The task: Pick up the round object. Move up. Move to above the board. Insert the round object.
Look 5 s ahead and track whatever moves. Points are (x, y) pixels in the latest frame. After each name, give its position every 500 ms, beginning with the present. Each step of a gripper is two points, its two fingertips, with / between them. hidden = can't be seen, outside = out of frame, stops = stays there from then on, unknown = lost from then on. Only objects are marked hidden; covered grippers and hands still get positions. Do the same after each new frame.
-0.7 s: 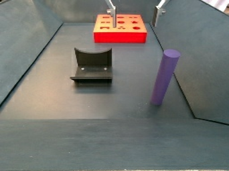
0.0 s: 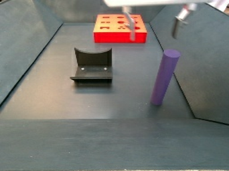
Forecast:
purple cylinder: (165, 77) (165, 78) (166, 78) (167, 78) (170, 78) (173, 69) (181, 51) (190, 31) (181, 16) (162, 8) (143, 5)
gripper: (135, 39)/(171, 38) (150, 55)/(188, 54) (150, 66)/(187, 64) (159, 65)/(176, 64) (163, 67)/(180, 66) (166, 56)/(184, 56) (172, 38)/(192, 38) (182, 7)/(207, 5) outside outside outside

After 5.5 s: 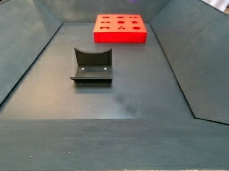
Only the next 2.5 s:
purple cylinder: (132, 1) hidden hidden (120, 4) (121, 6) (123, 7)

